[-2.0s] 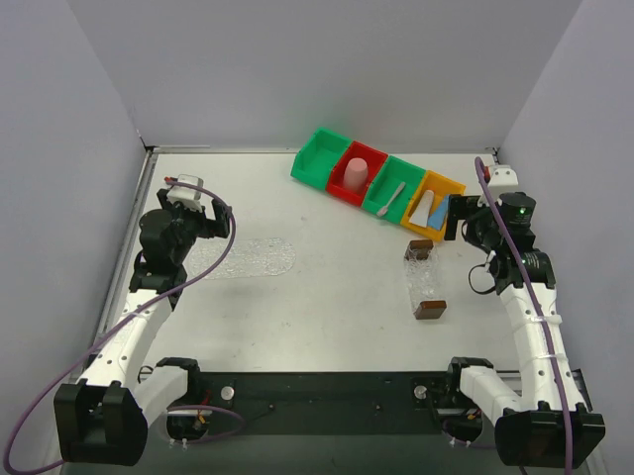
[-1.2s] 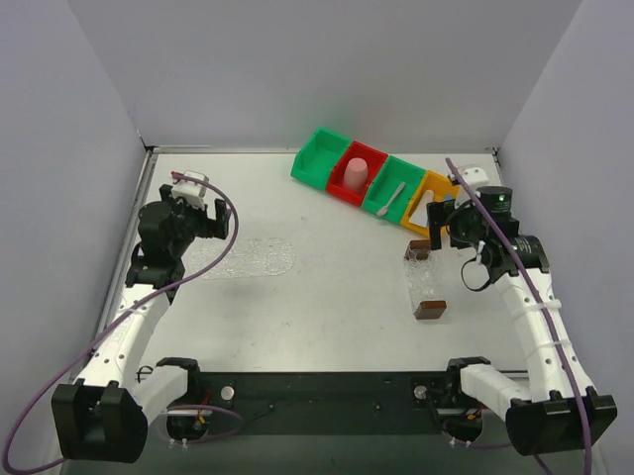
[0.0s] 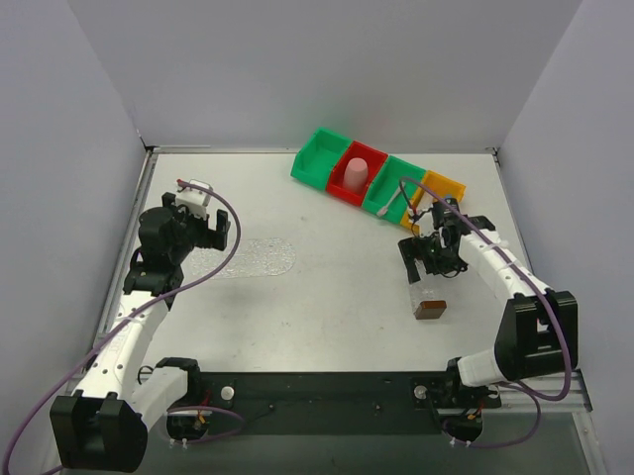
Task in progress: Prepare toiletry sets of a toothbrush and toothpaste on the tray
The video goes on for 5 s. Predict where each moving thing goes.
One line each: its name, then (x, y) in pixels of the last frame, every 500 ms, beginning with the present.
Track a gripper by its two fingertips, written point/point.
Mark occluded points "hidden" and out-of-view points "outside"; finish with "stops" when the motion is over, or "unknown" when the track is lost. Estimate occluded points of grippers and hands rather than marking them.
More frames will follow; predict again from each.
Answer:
clear holder with brown wooden ends: (424, 280) (424, 280) (408, 271) (365, 247) (328, 238) (296, 250) stops
robot's left gripper: (195, 211)/(229, 222) (195, 212)/(229, 223) (195, 212)/(229, 223) (176, 216)/(210, 222) (163, 224)/(196, 226) (159, 227)/(192, 228) (160, 228)/(193, 230) (163, 231)/(196, 234) (166, 230)/(198, 234) stops
robot's right gripper: (411, 282)/(440, 273) (411, 281)/(436, 274) (398, 274)/(418, 263) (359, 254)/(371, 234) (323, 247)/(324, 223) (299, 260)/(292, 237) (297, 264)/(288, 242) (294, 260)/(286, 238) (293, 260)/(288, 237) (294, 260)/(288, 234) (294, 262)/(288, 232)

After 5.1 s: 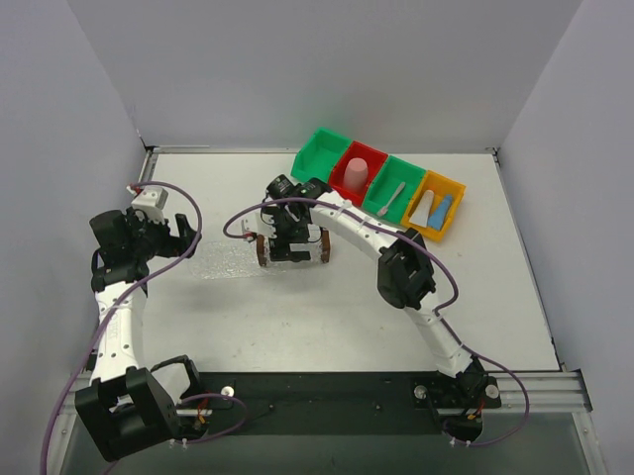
clear holder with brown wooden ends: (293, 248) (293, 248) (293, 248) (293, 248) (293, 248) (292, 250) (281, 246) (263, 245) (255, 254) stops
robot's left gripper: (169, 229)/(201, 234) (194, 236)/(221, 239) (238, 227)/(266, 230) (249, 235)/(276, 237) (253, 244)/(275, 246) (257, 244)/(273, 245) (246, 243)/(260, 243) (223, 242)/(237, 241) (217, 252)/(231, 250) stops
robot's right gripper: (294, 262)/(288, 232) (308, 239)/(315, 207) (354, 251)/(373, 222) (371, 252)/(393, 226) (373, 259)/(395, 235) (375, 261)/(397, 238) stops

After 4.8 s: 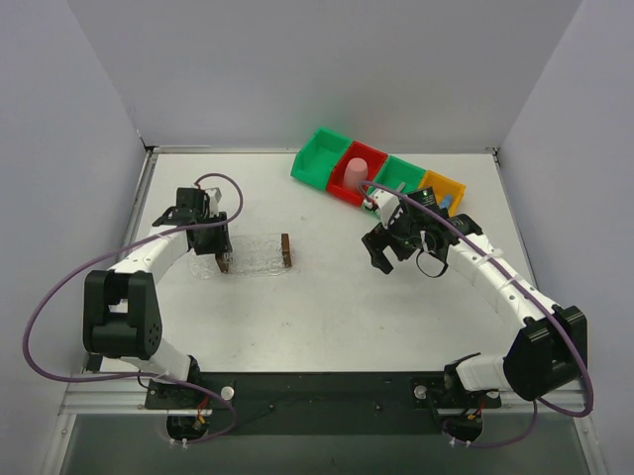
robot's left gripper: (217, 251)/(231, 250) (218, 249)/(231, 247) (216, 249)/(234, 247) (214, 247)/(235, 246) (191, 230)/(213, 227) (168, 257)/(191, 258) (166, 270)/(189, 274) (171, 275)/(193, 279) (174, 275)/(196, 280) (173, 273)/(195, 278) (174, 269)/(195, 274)
robot's right gripper: (373, 264)/(394, 241) (373, 265)/(394, 243) (373, 267)/(393, 244) (372, 267)/(393, 244) (365, 260)/(386, 239) (352, 259)/(372, 237) stops

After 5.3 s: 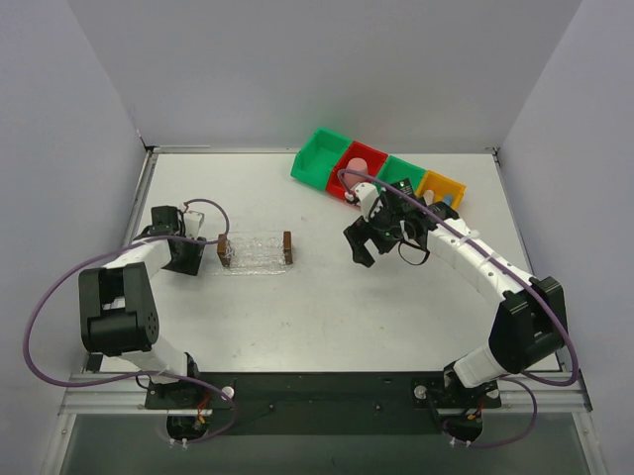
robot's left gripper: (174, 268)/(195, 273) (168, 264)/(191, 269) (164, 232)/(189, 237) (174, 231)/(198, 236) (175, 232)/(199, 237) (177, 232)/(201, 236) (178, 231)/(201, 236) (180, 232)/(202, 236) (179, 232)/(202, 237) (182, 234)/(205, 239) (196, 226)/(218, 232)
robot's right gripper: (355, 260)/(374, 238) (362, 250)/(385, 230) (355, 192)/(382, 176) (343, 183)/(368, 168) (345, 179)/(371, 165) (343, 184)/(367, 170) (343, 180)/(364, 167) (345, 179)/(360, 170) (347, 190)/(362, 180) (350, 193)/(364, 183) (353, 173)/(370, 164)

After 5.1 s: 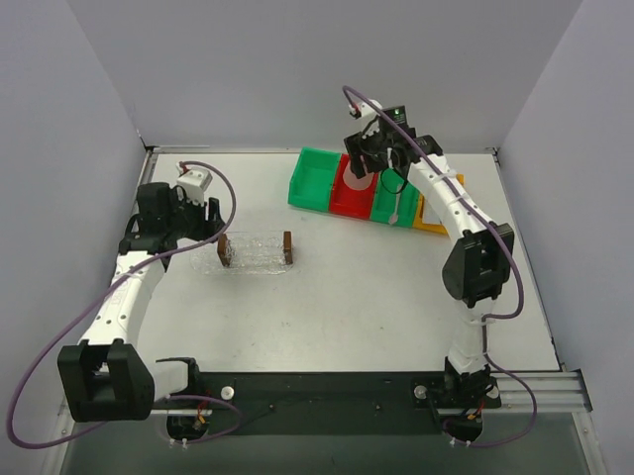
pink cup: (359, 172) (333, 179) (317, 178) (312, 179) (309, 181) (305, 184) (291, 189) (238, 192) (194, 229) (189, 239) (191, 241)
robot's left gripper: (204, 219)/(226, 225) (251, 192)/(269, 203) (271, 188)/(287, 204) (280, 183)/(294, 199) (285, 184)/(293, 193) (291, 187)/(292, 188) (276, 188)/(276, 188) (212, 186)/(213, 186) (177, 221)/(177, 221) (175, 233)/(175, 233) (178, 234)/(178, 234)
robot's right gripper: (353, 168)/(370, 159) (338, 173)/(349, 170) (327, 171)/(329, 176) (321, 176)/(322, 182) (320, 175)/(319, 183) (319, 178)/(317, 184) (318, 185)/(318, 192) (337, 185)/(340, 190) (338, 198)/(343, 203) (341, 203)/(346, 208) (341, 204)/(346, 209)

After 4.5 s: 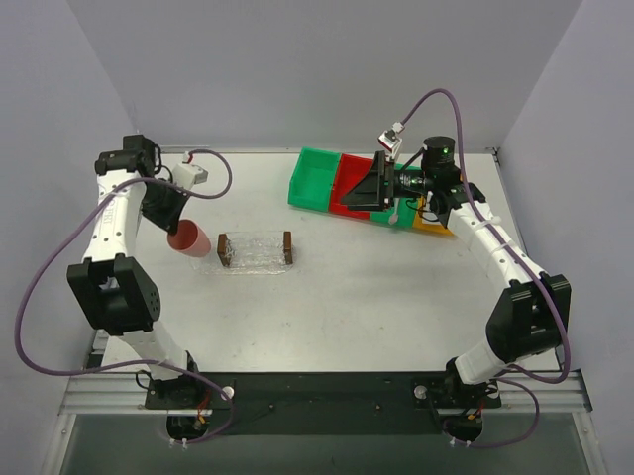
pink cup: (189, 238) (191, 241) (198, 240) (198, 242) (198, 247) stops
robot's left gripper: (175, 232)/(175, 233) (178, 234)/(178, 234) (186, 231)/(186, 231) (185, 233)/(185, 233) (186, 239)/(186, 240) (182, 237)/(193, 244) (177, 203)/(193, 214) (170, 188)/(191, 200) (187, 203)/(207, 215) (194, 204)/(214, 216) (194, 206)/(215, 219)
robot's right gripper: (341, 203)/(346, 208) (341, 204)/(346, 209) (343, 203)/(348, 208) (343, 203)/(348, 208) (344, 203)/(349, 209) (344, 203)/(349, 209) (350, 200)/(364, 203) (392, 195)/(419, 196) (403, 197)/(427, 196) (389, 199)/(407, 197) (391, 202)/(409, 200)

